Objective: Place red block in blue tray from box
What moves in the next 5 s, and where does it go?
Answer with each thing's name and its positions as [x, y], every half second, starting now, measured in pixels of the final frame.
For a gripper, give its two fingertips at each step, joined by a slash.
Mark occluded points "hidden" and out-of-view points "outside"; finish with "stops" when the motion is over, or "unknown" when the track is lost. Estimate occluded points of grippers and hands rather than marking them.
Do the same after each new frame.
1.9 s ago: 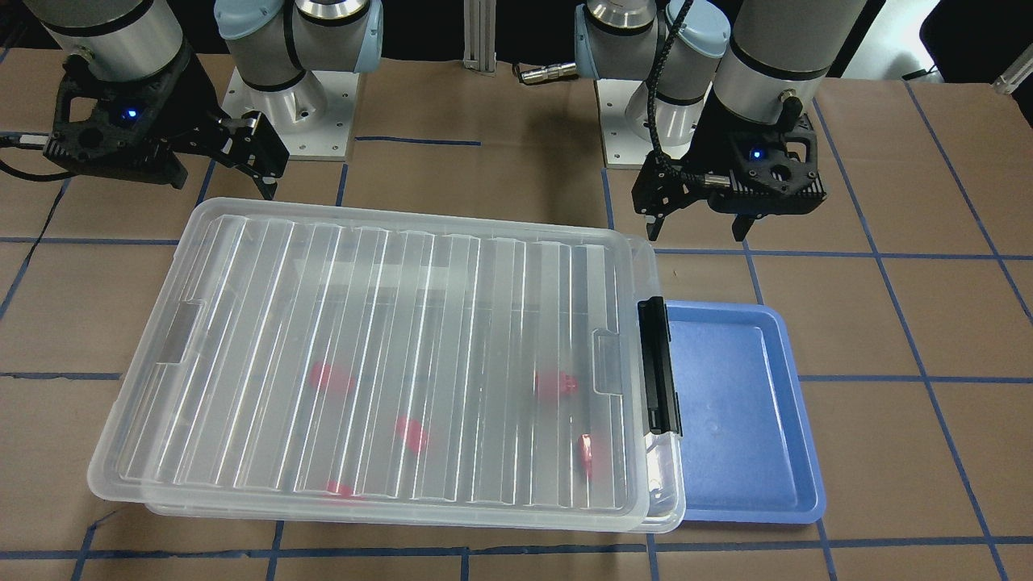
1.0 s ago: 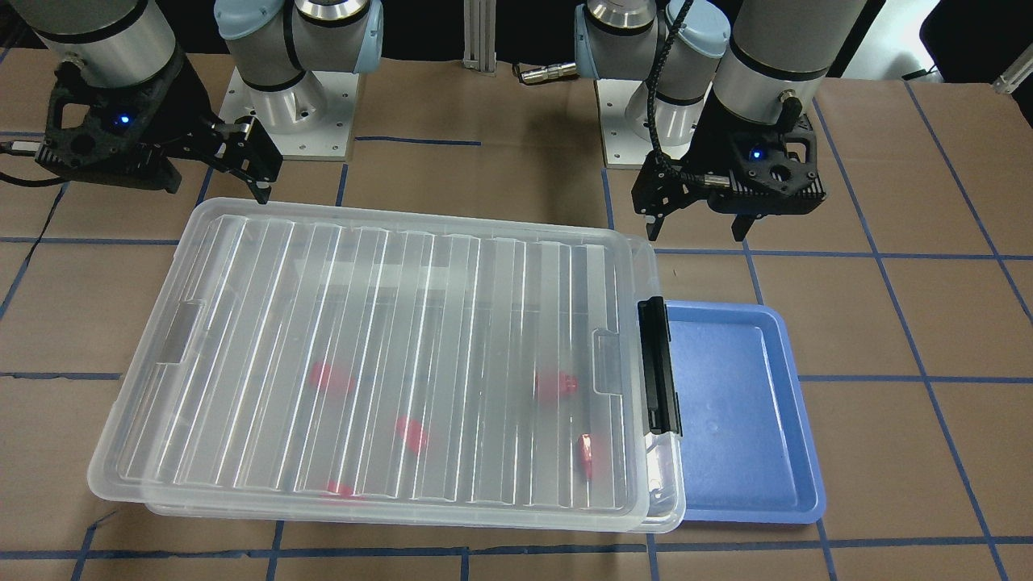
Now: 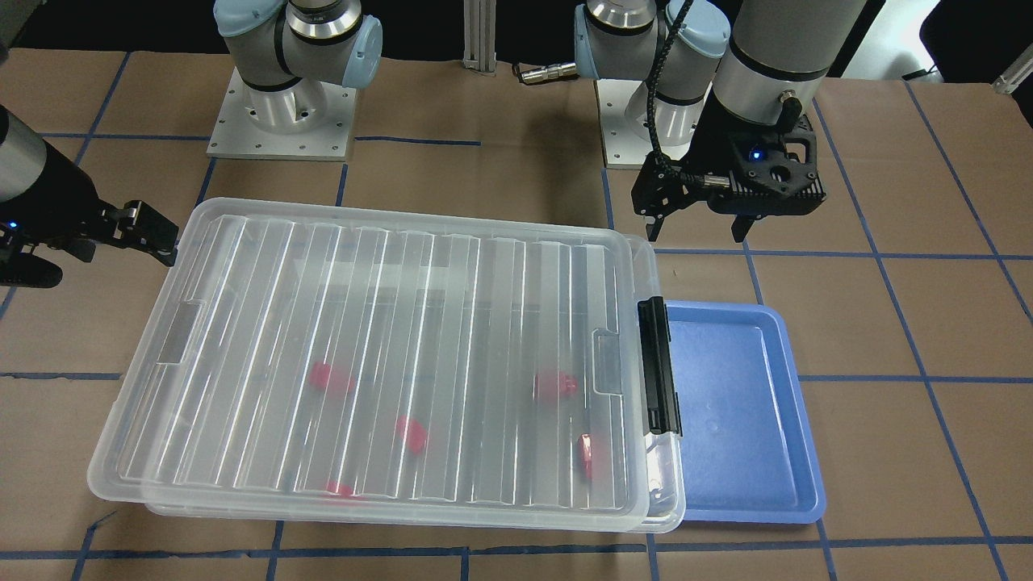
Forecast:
clear plastic box lid: [387, 360] [386, 360] [385, 360] [376, 359] [346, 358] [316, 356] [284, 354] [247, 352] [228, 350] stops
robot's left gripper: [730, 238]/[652, 237] [730, 238]/[652, 237] [730, 238]/[652, 237] [730, 238]/[652, 237] [729, 240]/[651, 237] [710, 258]/[635, 232] [690, 292]/[635, 241] [647, 326]/[615, 265] [594, 363]/[577, 300] [574, 397]/[565, 337] [565, 414]/[558, 359]
robot's right gripper: [171, 257]/[95, 254] [182, 270]/[113, 268] [189, 271]/[121, 269] [180, 277]/[111, 275] [153, 281]/[79, 278] [116, 278]/[41, 275] [76, 275]/outside [35, 264]/outside [4, 257]/outside outside [72, 228]/outside

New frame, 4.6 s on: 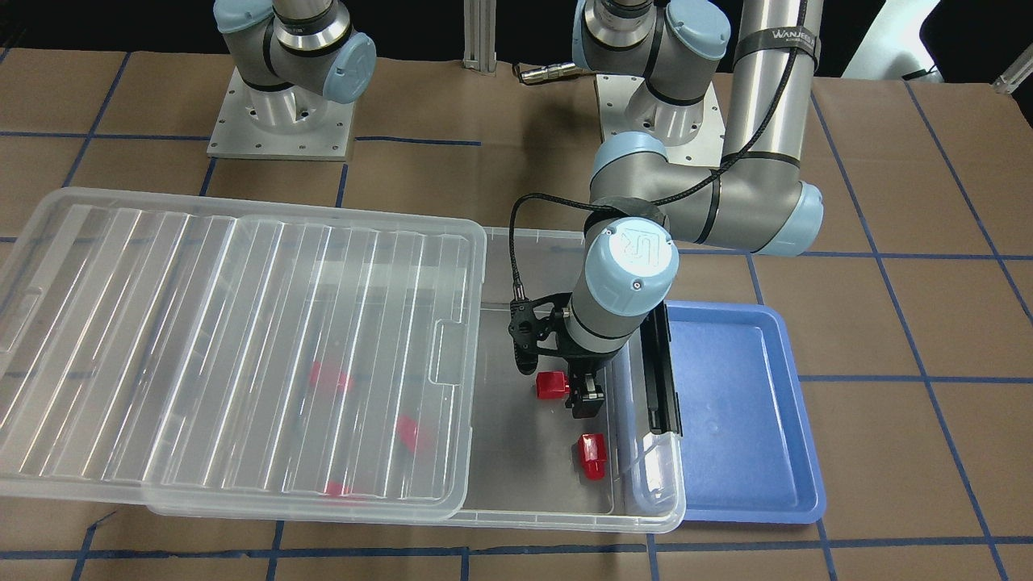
clear plastic box lid: [228, 350] [228, 350] [228, 350] [228, 350] [228, 350] [228, 350] [228, 350] [228, 350] [231, 350] [251, 352] [271, 353]
red block: [557, 384] [560, 375] [563, 366] [566, 357] [654, 340] [730, 335] [739, 369] [721, 380] [705, 389] stops
robot's left gripper: [572, 401]/[563, 342] [564, 415]/[557, 362] [559, 407]/[556, 382] [570, 377]/[566, 355] [649, 331]/[641, 307] [740, 353]/[734, 328] [738, 384]/[735, 362] [710, 395]/[708, 374] [710, 406]/[706, 372] [730, 395]/[718, 338] [744, 312]/[721, 246]
robot's right gripper: outside [111, 226]/[16, 211] [240, 218]/[153, 205] [257, 215]/[173, 204] [244, 218]/[159, 205] [132, 228]/[48, 212] outside outside outside [7, 275]/outside [34, 276]/outside

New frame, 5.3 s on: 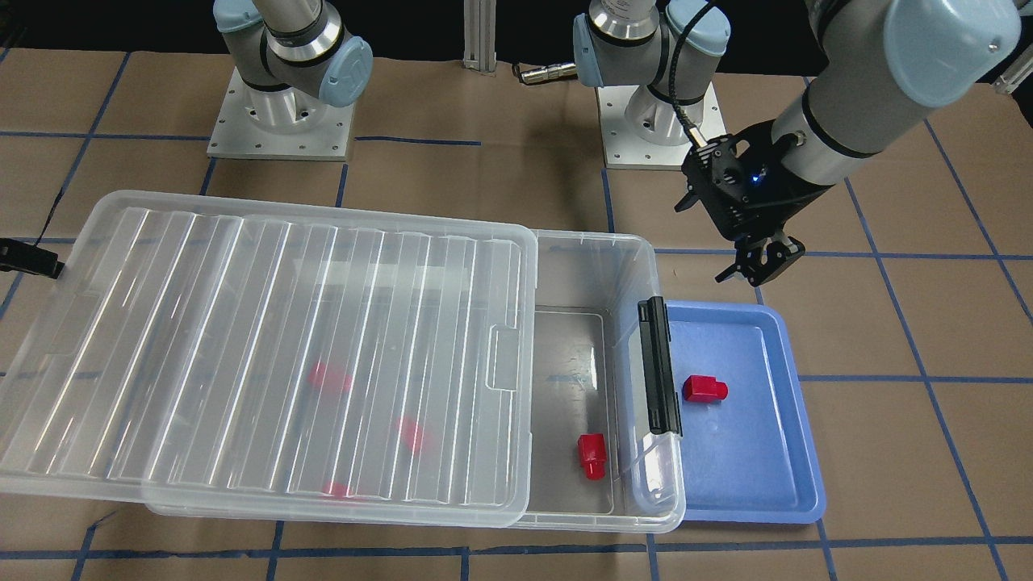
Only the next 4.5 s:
clear plastic box lid: [282, 353] [313, 355] [343, 358] [363, 359] [377, 360] [391, 361] stops
robot's left gripper: [721, 278]/[684, 214] [720, 254]/[653, 214] [733, 232]/[655, 219] [731, 213]/[653, 206] [727, 207]/[650, 198] [731, 210]/[653, 201] stops
robot's right gripper: [56, 272]/outside [91, 272]/[25, 264] [120, 275]/[53, 271] [152, 277]/[85, 276] [161, 278]/[94, 279] [143, 275]/[67, 278] [165, 249]/[79, 249] [253, 203]/[169, 201] [275, 189]/[194, 188] [278, 188]/[196, 188]

